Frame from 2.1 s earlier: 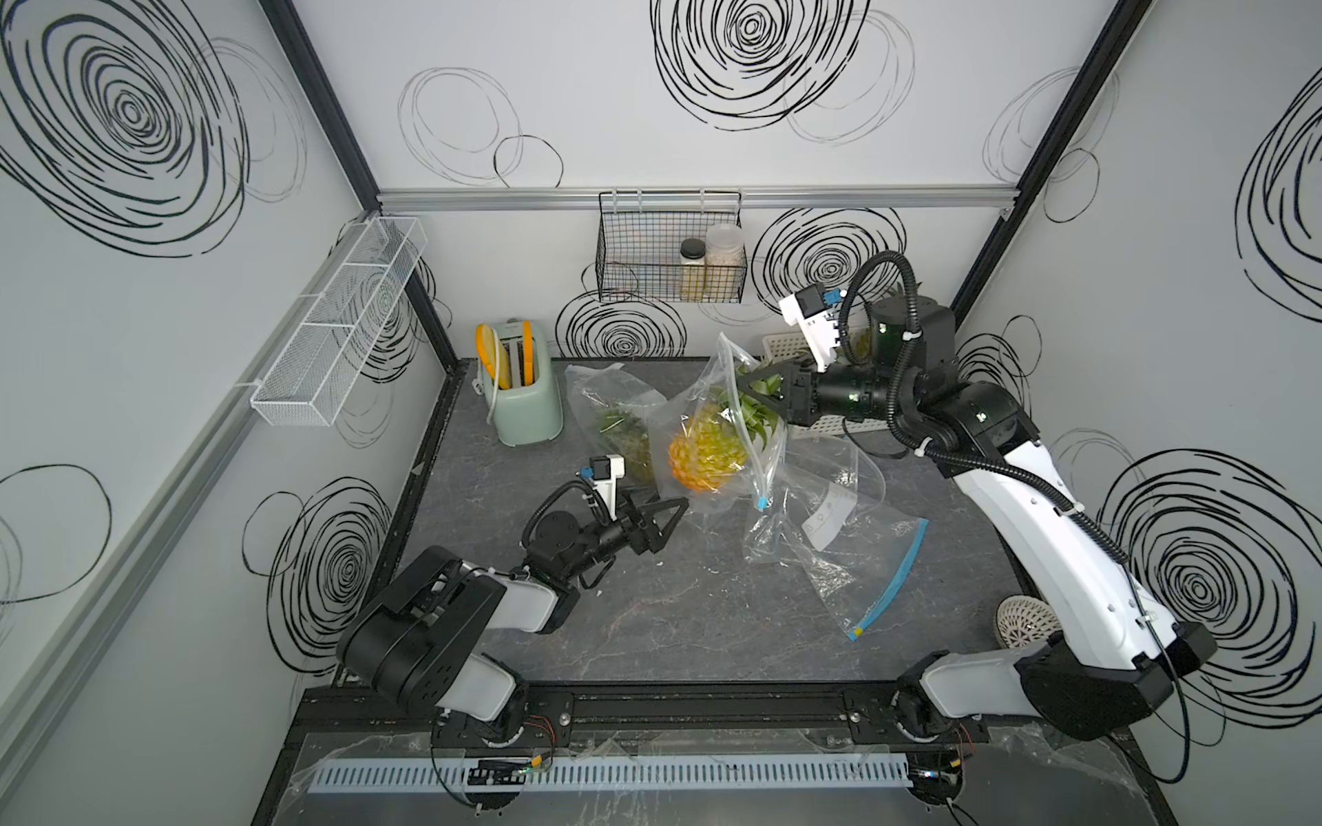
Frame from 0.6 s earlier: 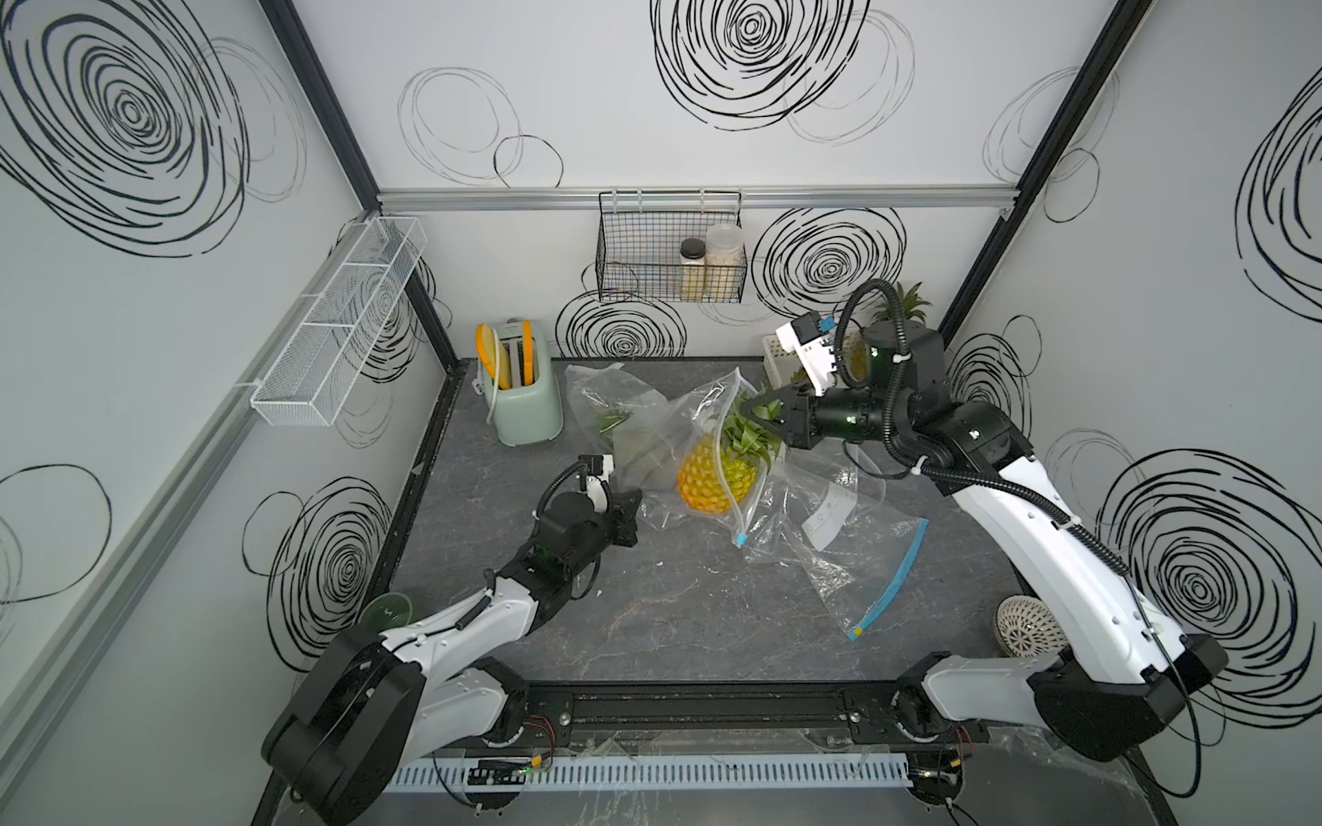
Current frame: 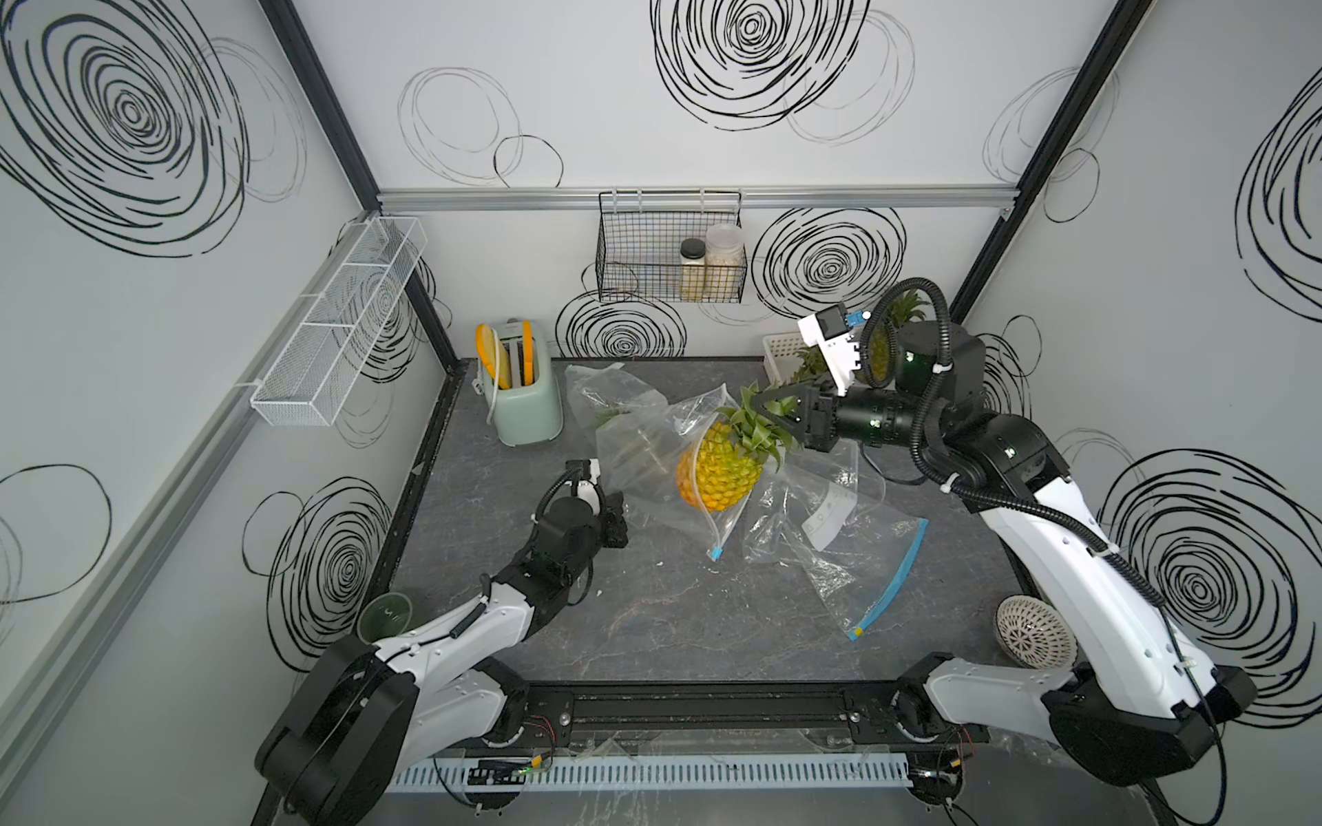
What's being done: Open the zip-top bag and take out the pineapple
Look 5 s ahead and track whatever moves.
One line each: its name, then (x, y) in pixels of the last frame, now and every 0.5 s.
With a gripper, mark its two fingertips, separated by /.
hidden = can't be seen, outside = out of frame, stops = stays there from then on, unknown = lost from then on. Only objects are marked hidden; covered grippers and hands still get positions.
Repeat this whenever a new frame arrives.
yellow-orange pineapple: (733, 454) (732, 462) (736, 482) (745, 493) (754, 491) (774, 471) (793, 450) (824, 415) (855, 380) (874, 359) hidden
clear zip-top bag: (671, 465) (658, 466) (642, 478) (601, 500) (554, 516) (543, 504) (533, 491) (536, 495) stops
robot's left gripper: (620, 496)/(621, 496) (601, 497)/(602, 497) (567, 465)/(568, 465) (520, 448)/(521, 447) (465, 482)/(471, 479) (453, 486)/(498, 463) (620, 478)/(664, 489) (679, 509)/(720, 533) (676, 507)/(717, 531) stops
robot's right gripper: (751, 402)/(754, 400) (749, 407)/(752, 405) (748, 430)/(751, 427) (759, 440)/(762, 438) (764, 436)/(767, 434) (770, 434)/(774, 433) (803, 404)/(808, 403) (828, 360)/(834, 359) (851, 315)/(858, 315) (879, 301)/(885, 301) (885, 309)/(892, 310)

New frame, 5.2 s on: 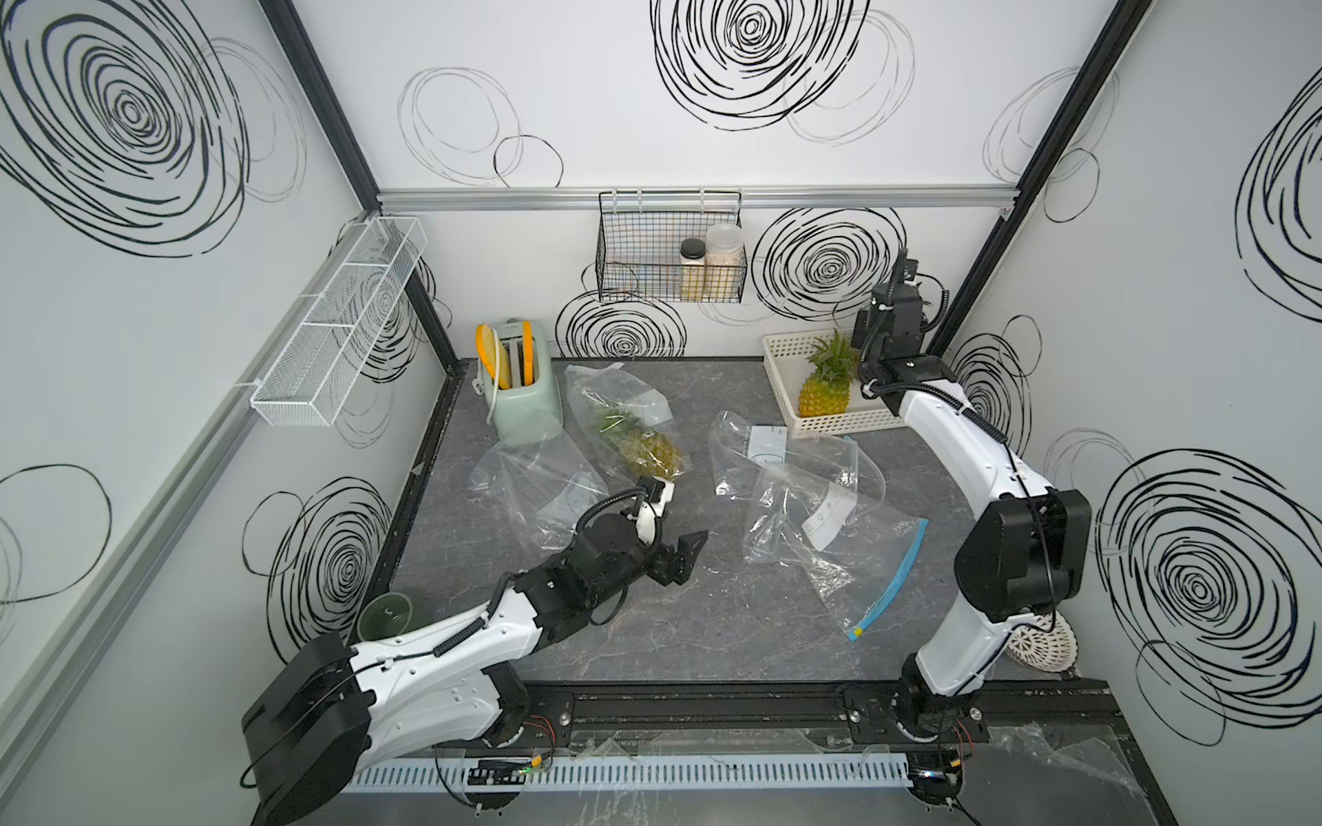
robot's left gripper: (667, 514)/(706, 535) (668, 515)/(706, 536) (669, 520)/(707, 541) (675, 530)/(711, 549) (677, 526)/(713, 546) (677, 525)/(713, 544) (680, 528)/(715, 547) stops
robot's right gripper: (893, 311)/(900, 312) (903, 320)/(910, 322) (916, 340)/(921, 343) (919, 355)/(924, 358) (930, 358)/(934, 363) (925, 359)/(939, 378) (915, 364)/(942, 391) (907, 360)/(938, 387) (899, 352)/(930, 377) (898, 345)/(932, 370) (899, 372)/(900, 372)

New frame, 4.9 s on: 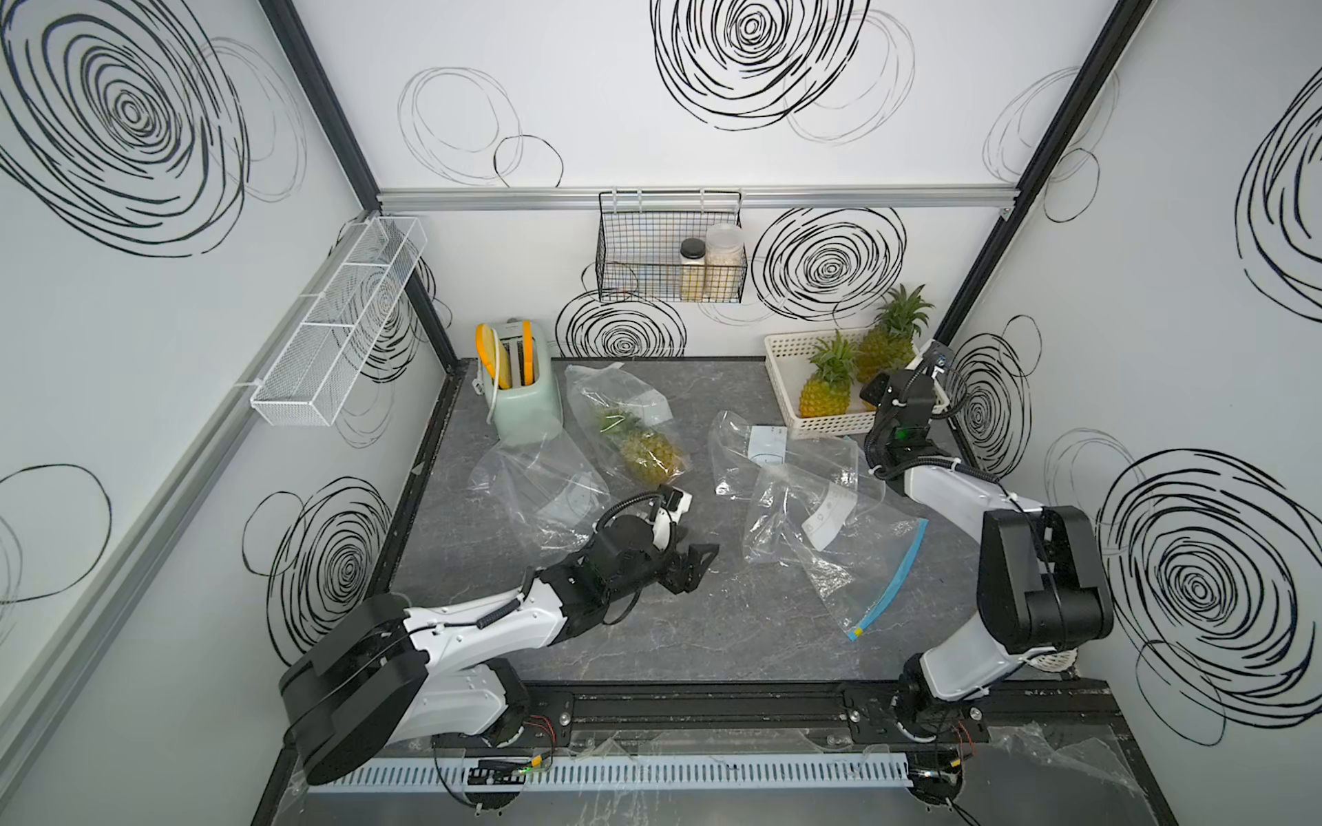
robot's left gripper: (688, 532)/(718, 550) (687, 534)/(717, 552) (689, 539)/(718, 556) (694, 537)/(722, 554) (696, 533)/(723, 550) (695, 533)/(721, 548) (696, 533)/(721, 548) (695, 529)/(721, 545) (686, 520)/(716, 538) (674, 507)/(705, 526) (671, 512)/(702, 530)
robot's right gripper: (902, 366)/(903, 367) (904, 376)/(905, 377) (902, 370)/(903, 370) (899, 376)/(901, 377) (928, 400)/(929, 401) (946, 401)/(946, 402) (918, 383)/(929, 397) (897, 367)/(917, 388) (860, 358)/(890, 380) (820, 324)/(863, 338) (825, 350)/(844, 355)

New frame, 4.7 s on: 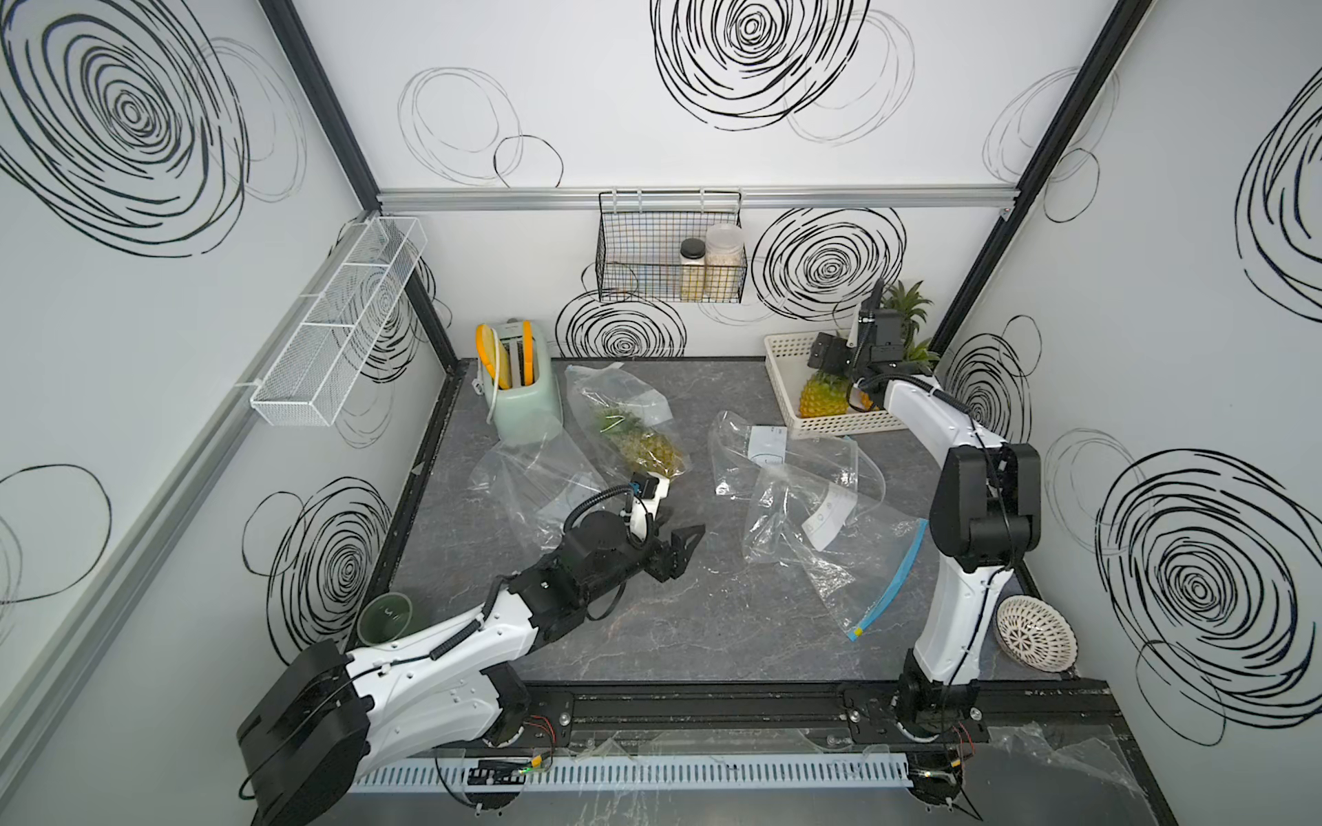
clear zip-top bag: (541, 500) (541, 500) (541, 500) (541, 500) (541, 500) (541, 500) (549, 506) (558, 513) (560, 514) (566, 513) (572, 513)
yellow pineapple: (826, 380) (826, 379) (826, 376) (837, 361) stops
robot's left gripper: (672, 510)/(703, 529) (669, 512)/(700, 529) (668, 514)/(699, 530) (672, 517)/(702, 532) (674, 517)/(704, 533) (673, 489)/(707, 507) (638, 411)/(677, 419) (617, 427)/(650, 416) (614, 428)/(646, 413) (583, 437)/(614, 419) (625, 426)/(634, 421)
robot's right gripper: (814, 346)/(856, 358) (836, 349)/(841, 350) (842, 336)/(847, 337) (856, 321)/(861, 323) (851, 313)/(875, 320) (843, 309)/(881, 318) (785, 299)/(833, 296) (794, 316)/(845, 315) (782, 339)/(832, 338) (780, 348)/(828, 347) (782, 356)/(831, 355)

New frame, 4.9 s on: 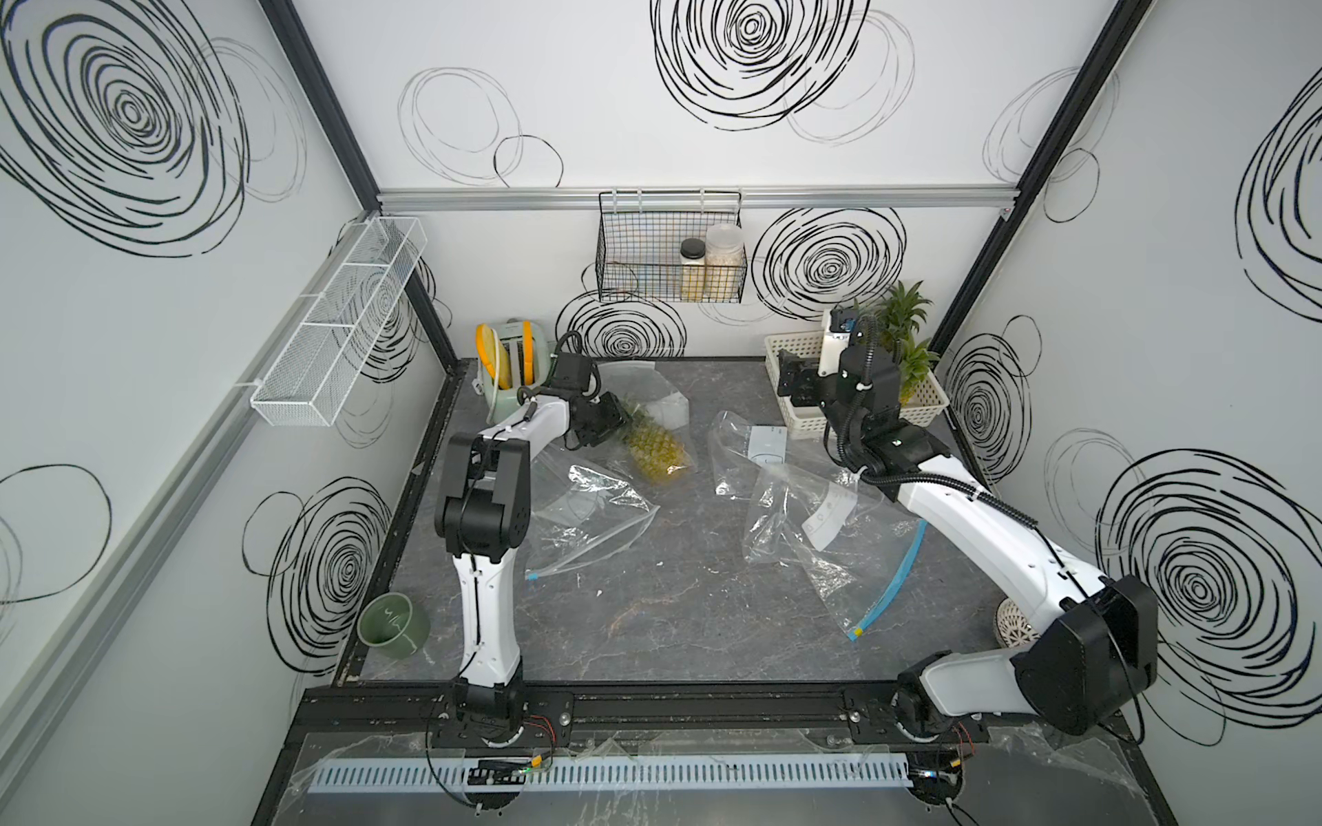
clear zip-top bag: (572, 512) (570, 518) (545, 504) (535, 508) (535, 508) (535, 508) (539, 512) (541, 517) (539, 522) stops
greenish-yellow pineapple: (649, 444) (657, 448) (694, 512) (678, 522) (680, 531) (681, 531) (683, 529) (682, 532) (679, 539) stops
clear zip-top bag: (638, 419) (649, 419) (700, 477) (665, 500) (671, 508) (673, 505) (682, 505) (689, 511) (687, 519) stops
robot's left gripper: (617, 432)/(635, 420) (637, 421)/(638, 420) (682, 502)/(683, 502) (654, 526)/(660, 527) (646, 534)/(668, 538) (639, 536)/(665, 540) (607, 514)/(646, 527) (597, 470)/(623, 487) (618, 450)/(634, 482) (610, 438)/(622, 464) (617, 455)/(622, 467)
robot's right gripper: (781, 354)/(830, 353) (784, 367)/(831, 365) (797, 383)/(845, 378) (756, 407)/(802, 394) (657, 487)/(693, 454) (650, 486)/(653, 483) (679, 455)/(679, 454) (679, 480)/(680, 478) (676, 492)/(676, 491) (677, 496)/(677, 494) (681, 478)/(681, 476)

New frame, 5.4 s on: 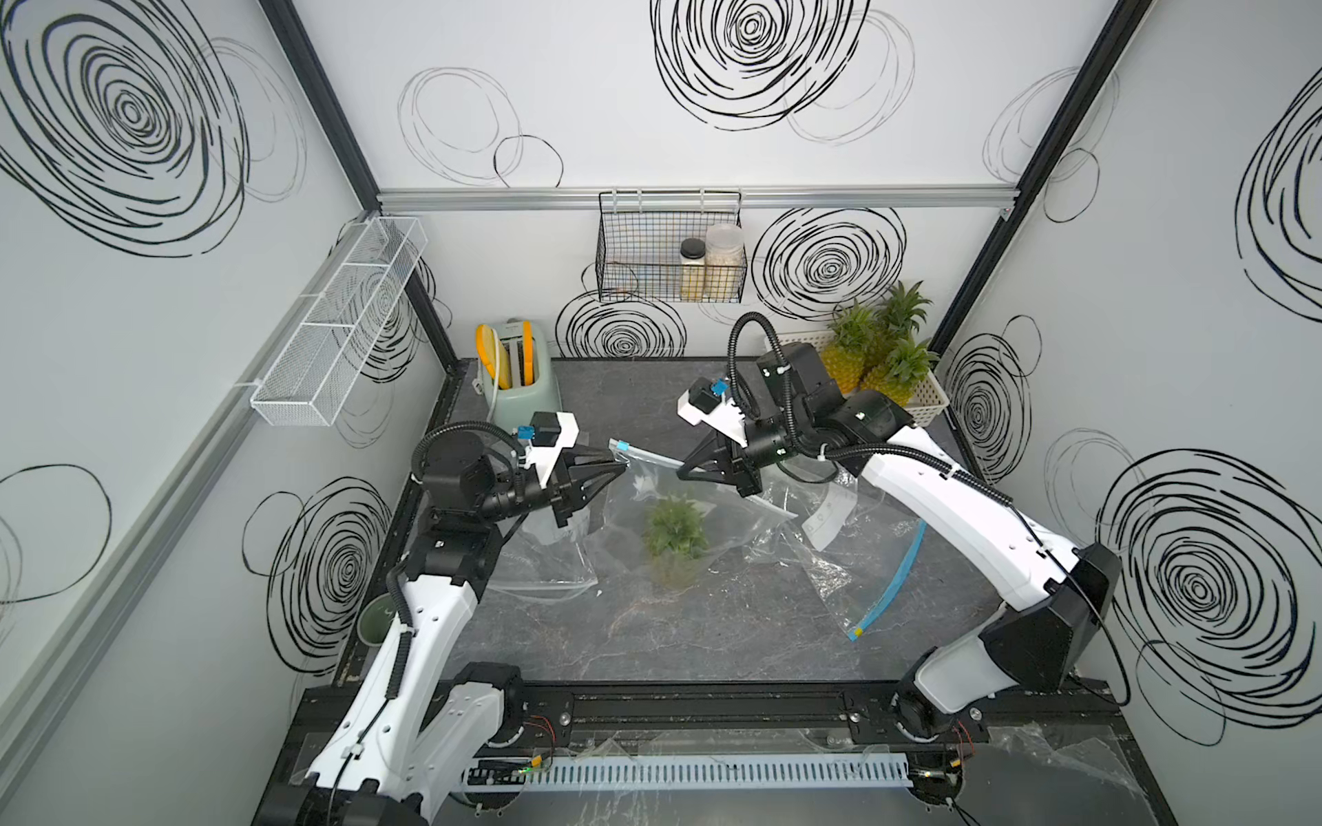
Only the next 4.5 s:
greenish-yellow pineapple: (673, 541) (673, 540) (673, 538) (671, 534) (671, 533) (671, 533) (671, 533) (669, 533) (657, 527) (651, 520)
clear zip-top bag: (682, 520) (680, 520) (678, 520) (674, 519) (675, 520) (675, 519) (675, 518) (668, 515) (649, 498) (642, 491)
robot's left gripper: (620, 455)/(625, 468) (620, 448)/(629, 473) (623, 455)/(625, 459) (628, 462)/(629, 464) (633, 467)/(634, 468) (633, 469)/(634, 470) (628, 465)/(628, 466) (612, 451)/(613, 452) (592, 413)/(593, 414) (602, 406)/(605, 408)
robot's right gripper: (679, 475)/(679, 474) (675, 478)/(675, 477) (673, 478)/(673, 476) (669, 478)/(670, 465) (631, 471)/(630, 457) (626, 469)/(625, 465) (627, 466)/(627, 462) (670, 471)/(671, 467) (724, 506)/(725, 502) (712, 536)/(714, 532)

